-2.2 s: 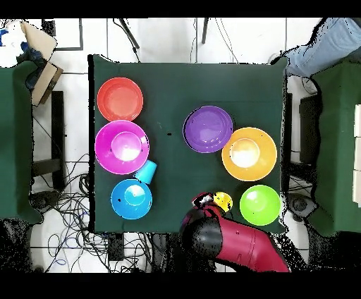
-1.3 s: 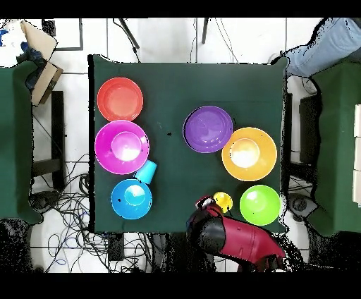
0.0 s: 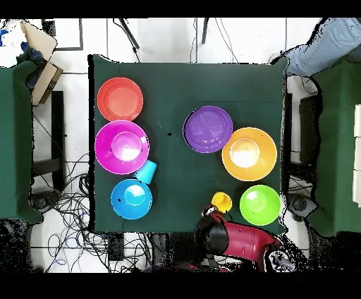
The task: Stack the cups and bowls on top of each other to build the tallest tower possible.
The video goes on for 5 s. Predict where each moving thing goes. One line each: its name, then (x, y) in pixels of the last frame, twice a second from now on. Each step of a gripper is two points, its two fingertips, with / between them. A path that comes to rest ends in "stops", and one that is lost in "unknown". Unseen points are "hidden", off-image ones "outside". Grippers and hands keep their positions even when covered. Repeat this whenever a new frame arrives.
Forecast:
gripper: (216, 208)/(223, 216) (215, 208)/(222, 216) (211, 210)/(219, 218) (213, 209)/(220, 217) (218, 207)/(226, 215) (222, 204)/(231, 212) (224, 195)/(232, 203) (214, 186)/(222, 192) (209, 186)/(218, 191) (213, 199)/(223, 203) (211, 209)/(221, 212)

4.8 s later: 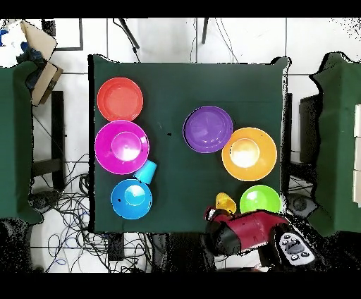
yellow cup: (226, 204) (220, 212) (220, 212) (225, 212) (231, 210) (236, 207) (238, 203) (235, 200) (234, 204) (232, 205) hidden
gripper: (214, 206)/(224, 209) (204, 211)/(214, 213) (203, 214)/(213, 216) (216, 218)/(226, 220) (228, 218)/(238, 221) (229, 212)/(239, 215) (225, 201)/(235, 204) (220, 198)/(230, 200) (224, 207)/(224, 207) (222, 208)/(222, 208) (227, 225)/(227, 225)

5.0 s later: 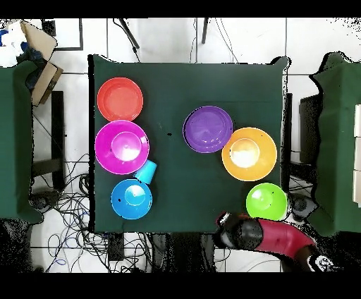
gripper: (227, 225)/(227, 225) (217, 226)/(217, 226) (208, 210)/(208, 210) (208, 201)/(208, 201) (207, 196)/(207, 196) (207, 195)/(207, 195) (202, 194)/(205, 197) (197, 197)/(206, 203) (197, 192)/(207, 198) (198, 181)/(208, 186) (201, 178)/(211, 183)

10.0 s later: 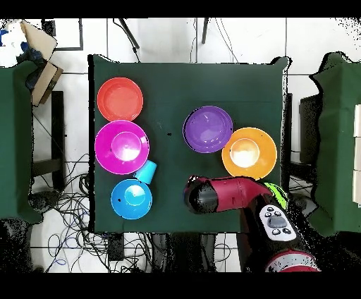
gripper: (199, 179)/(209, 184) (200, 178)/(210, 182) (198, 177)/(208, 182) (199, 178)/(208, 182) (199, 179)/(209, 183) (199, 179)/(209, 183) (201, 181)/(211, 186) (198, 185)/(208, 190) (196, 188)/(206, 192) (198, 191)/(203, 193) (203, 191)/(203, 191)

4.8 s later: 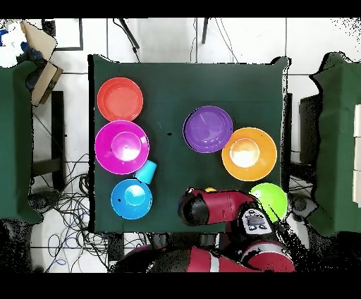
gripper: (202, 192)/(202, 192) (206, 189)/(206, 189) (212, 183)/(212, 183) (222, 163)/(222, 163) (225, 155)/(225, 155) (223, 150)/(223, 150) (220, 150)/(220, 150) (211, 150)/(211, 150) (210, 150)/(210, 150) (210, 142)/(210, 142) (210, 136)/(210, 136)

